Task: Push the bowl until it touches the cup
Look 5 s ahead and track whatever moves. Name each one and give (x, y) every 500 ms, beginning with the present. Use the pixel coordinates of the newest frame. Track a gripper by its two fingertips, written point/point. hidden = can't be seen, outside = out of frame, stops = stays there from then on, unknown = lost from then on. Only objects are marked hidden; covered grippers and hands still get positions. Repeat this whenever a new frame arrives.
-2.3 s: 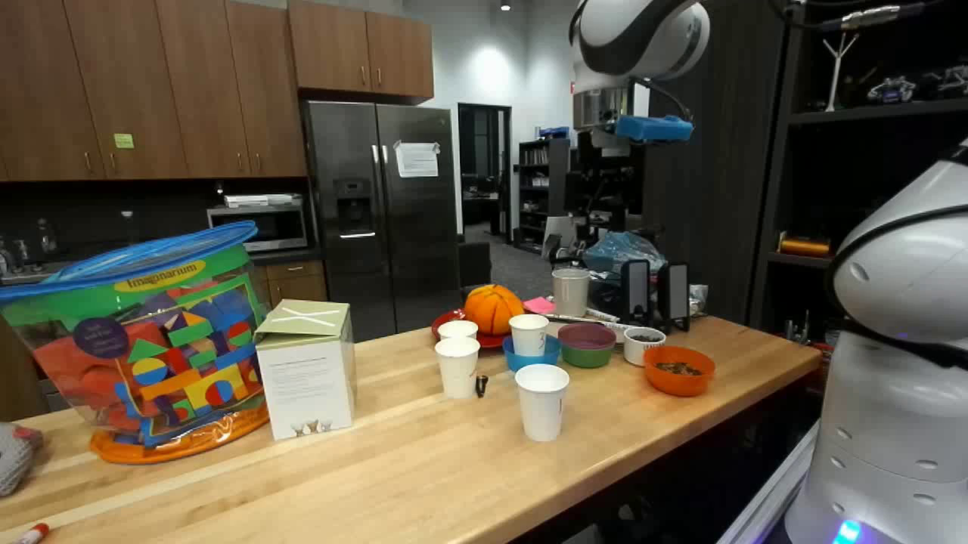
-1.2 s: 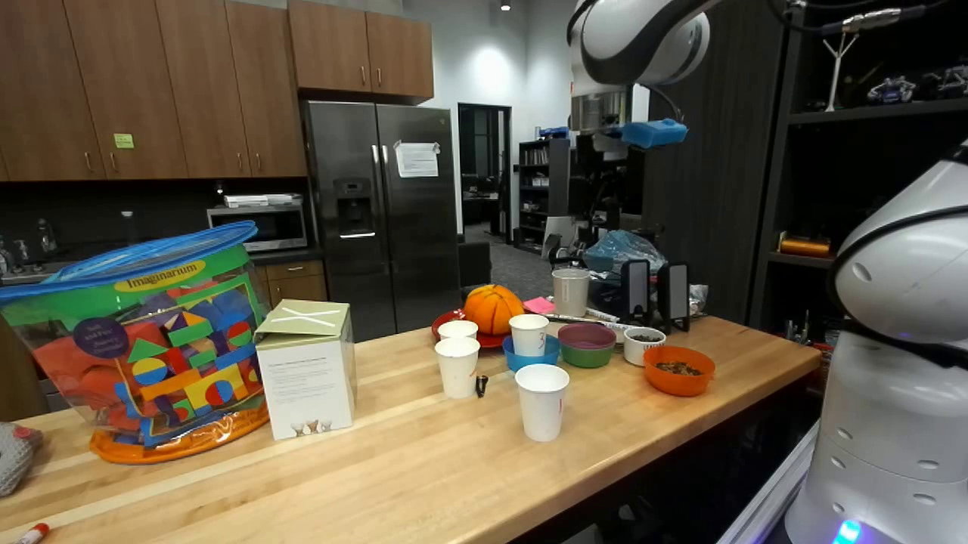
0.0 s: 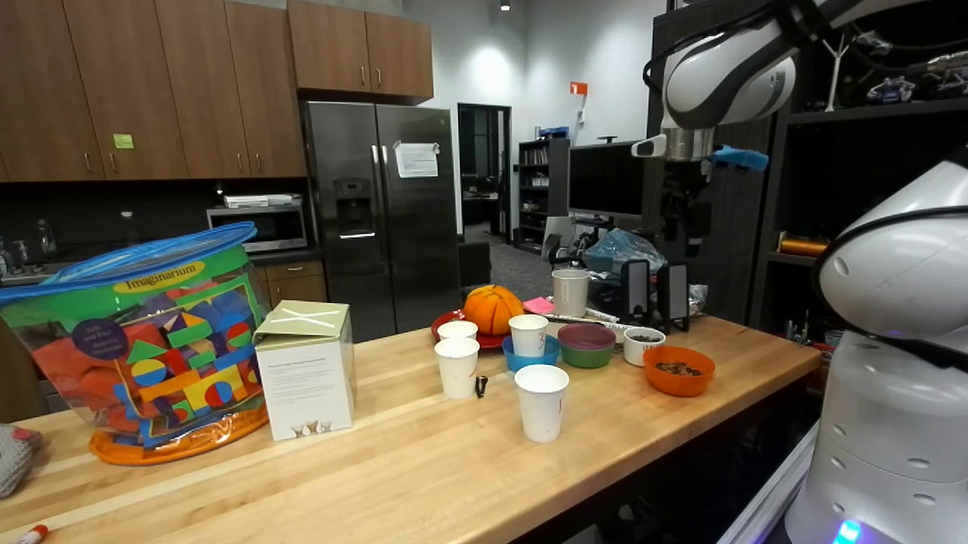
gripper: (670, 242)/(690, 257) (670, 243)/(690, 257) (673, 245)/(696, 258) (714, 243)/(746, 252) (751, 254)/(792, 260) (754, 253)/(791, 265) (756, 255)/(793, 266) (753, 258)/(791, 268) (755, 281)/(797, 291) (745, 293)/(785, 308) (733, 306)/(772, 326)

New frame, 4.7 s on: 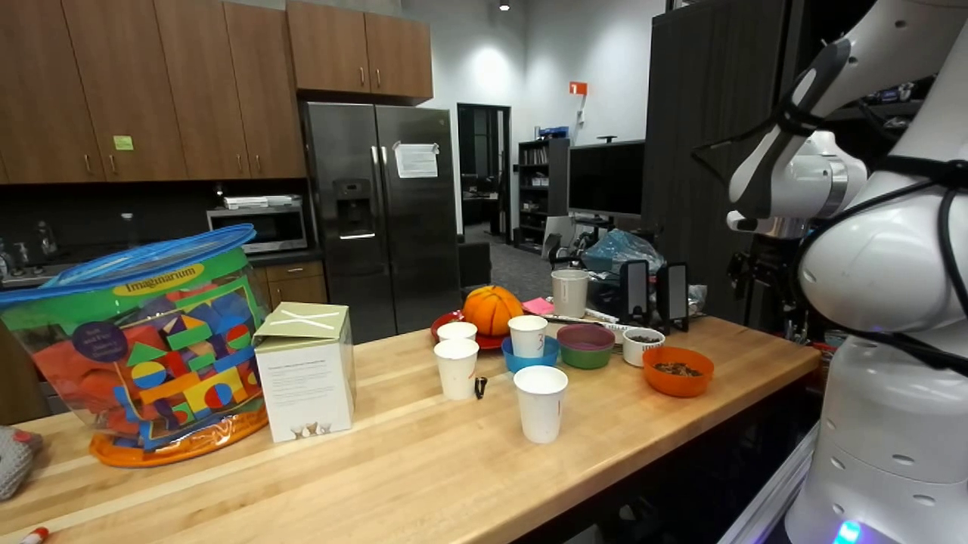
gripper: (739, 300)/(779, 318) (724, 308)/(762, 328) (710, 317)/(747, 336) (707, 328)/(746, 346) (706, 329)/(746, 346) (706, 329)/(746, 346) (706, 330)/(746, 347) (680, 334)/(716, 353) (671, 341)/(706, 361) stops

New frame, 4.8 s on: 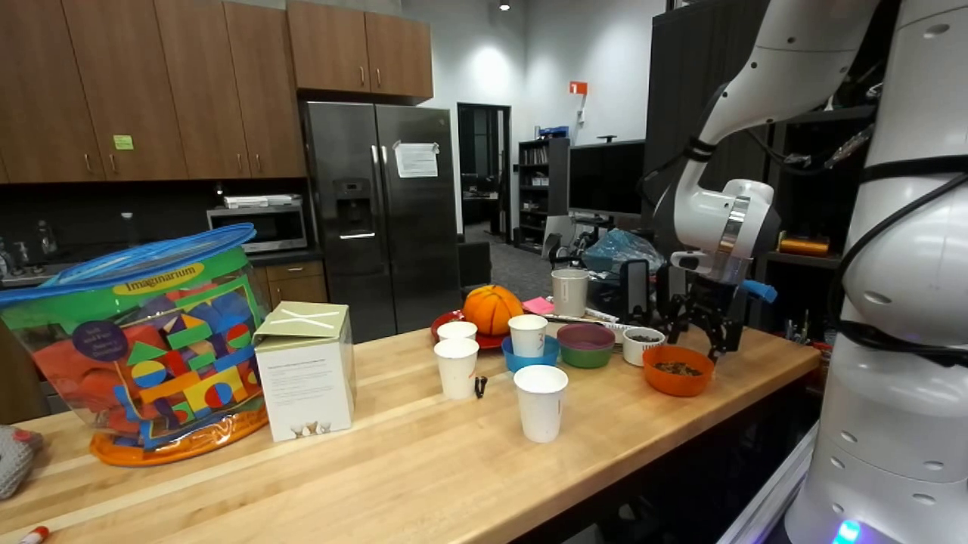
orange bowl with food: (679, 370) (679, 370) (679, 370) (679, 370) (679, 370) (678, 370) (674, 371) (665, 372) (654, 374) (643, 376) (639, 376)
white patterned mug: (643, 346) (643, 346) (643, 346) (643, 346) (643, 346) (641, 346) (637, 346) (628, 346) (616, 346) (604, 346) (599, 346)
green and purple bowl: (585, 345) (585, 345) (585, 345) (585, 345) (585, 345) (585, 345) (585, 345) (579, 344) (567, 343) (556, 342) (551, 342)
blue bowl: (531, 354) (531, 354) (531, 354) (531, 354) (531, 354) (531, 354) (529, 354) (524, 354) (514, 356) (505, 358) (502, 358)
small white paper cup: (528, 338) (528, 338) (528, 338) (528, 338) (528, 338) (528, 338) (527, 338) (522, 339) (512, 340) (502, 341) (498, 342)
gripper: (673, 345)/(707, 366) (675, 345)/(710, 365) (681, 340)/(718, 358) (685, 345)/(724, 361) (687, 352)/(727, 367) (677, 355)/(719, 369) (667, 358)/(709, 372) (657, 359)/(698, 373) (639, 365)/(682, 381) (630, 373)/(673, 389) (628, 374)/(671, 390)

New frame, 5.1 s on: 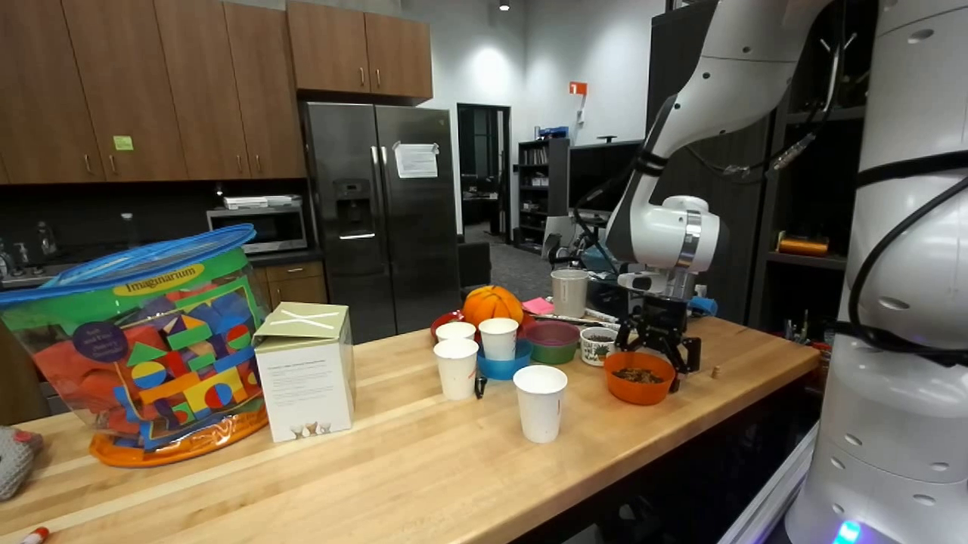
gripper: (628, 374)/(671, 390) (620, 366)/(661, 383) (616, 357)/(655, 373) (621, 357)/(661, 372) (623, 358)/(664, 372) (647, 350)/(691, 361) (663, 349)/(712, 359) (651, 342)/(699, 357) (659, 356)/(707, 374) (657, 358)/(705, 376) (649, 357)/(697, 376)

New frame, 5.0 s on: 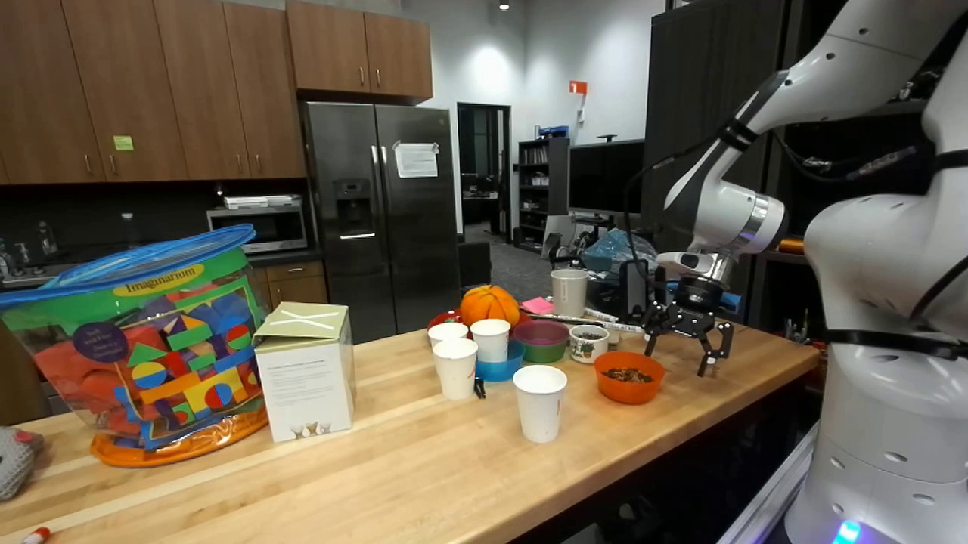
orange bowl with food: (629, 376) (625, 379) (619, 382) (611, 387) (606, 392) (600, 402) (600, 405) (600, 405) (600, 405) (596, 407) (587, 409)
gripper: (649, 357)/(697, 376) (646, 359)/(694, 377) (645, 364)/(695, 381) (634, 367)/(684, 384) (624, 373)/(674, 391) (616, 382)/(666, 401) (603, 374)/(650, 393) (594, 371)/(641, 390) (590, 371)/(636, 391) (580, 373)/(627, 393) (571, 373)/(617, 392)

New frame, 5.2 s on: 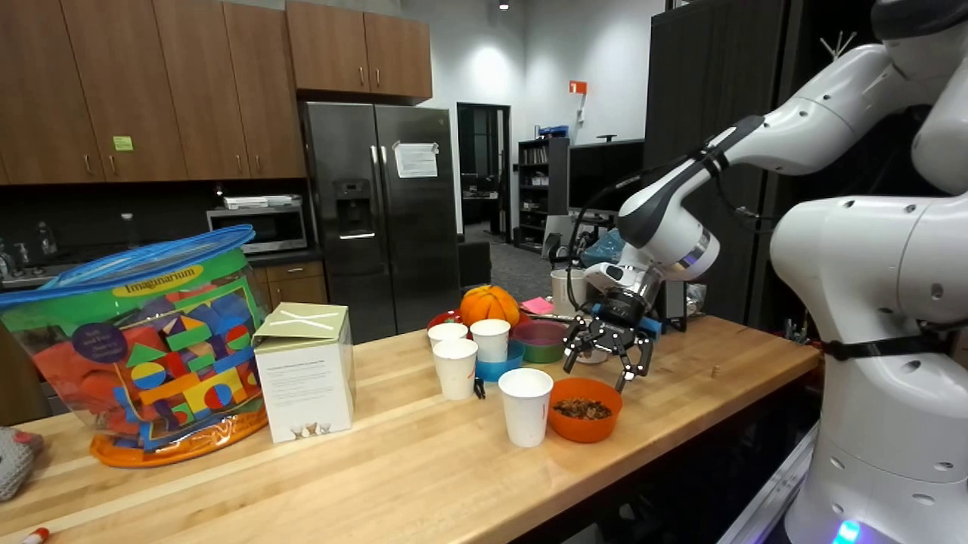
gripper: (568, 374)/(614, 393) (561, 379)/(608, 397) (561, 381)/(608, 399) (564, 378)/(610, 396) (568, 371)/(612, 389) (575, 372)/(619, 388) (586, 374)/(631, 389) (593, 370)/(639, 382) (616, 364)/(662, 375) (641, 350)/(685, 362) (663, 338)/(707, 350)

